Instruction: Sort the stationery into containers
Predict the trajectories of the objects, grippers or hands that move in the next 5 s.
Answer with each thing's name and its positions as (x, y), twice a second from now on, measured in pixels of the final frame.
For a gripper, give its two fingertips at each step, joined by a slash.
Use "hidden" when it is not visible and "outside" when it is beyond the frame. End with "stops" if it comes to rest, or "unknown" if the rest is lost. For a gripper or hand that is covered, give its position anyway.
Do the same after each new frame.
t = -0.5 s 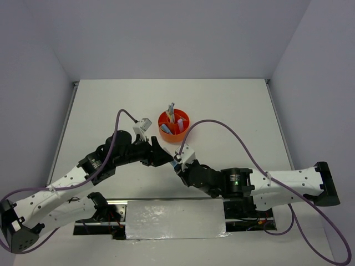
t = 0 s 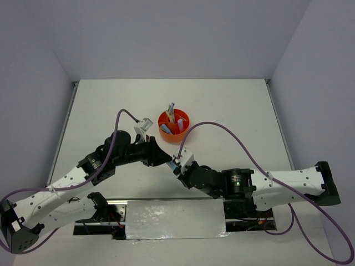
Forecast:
light blue highlighter: (169, 161) (168, 158) (168, 155) (167, 153) (165, 153) (162, 153) (174, 143) hidden hidden hidden (185, 125)
robot's left gripper: (168, 156)/(172, 158) (170, 154)/(171, 155) (164, 146)/(163, 148) (160, 146)/(159, 148) (159, 146)/(158, 148) (159, 143)/(155, 150) (135, 121)/(150, 113) (115, 139)/(136, 138) (117, 146)/(138, 149) stops
robot's right gripper: (174, 171)/(178, 167) (176, 172)/(191, 157) (177, 164)/(184, 155) (176, 159)/(183, 153) (174, 159)/(177, 155) (172, 158)/(174, 155) (187, 144)/(191, 143) (191, 128)/(195, 127) (186, 123)/(189, 123) (184, 124)/(188, 123) (183, 126)/(186, 125)

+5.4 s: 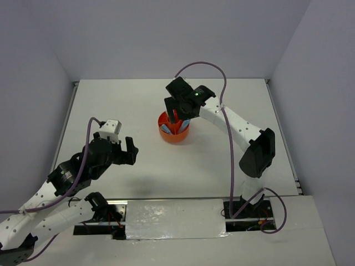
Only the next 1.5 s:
robot's left gripper: (117, 145)/(137, 149) (108, 144)/(129, 144) (86, 140)/(109, 135) (83, 145)/(105, 139)
robot's right gripper: (176, 121)/(194, 115) (189, 122)/(209, 117) (227, 134)/(248, 131) (235, 143)/(256, 141)

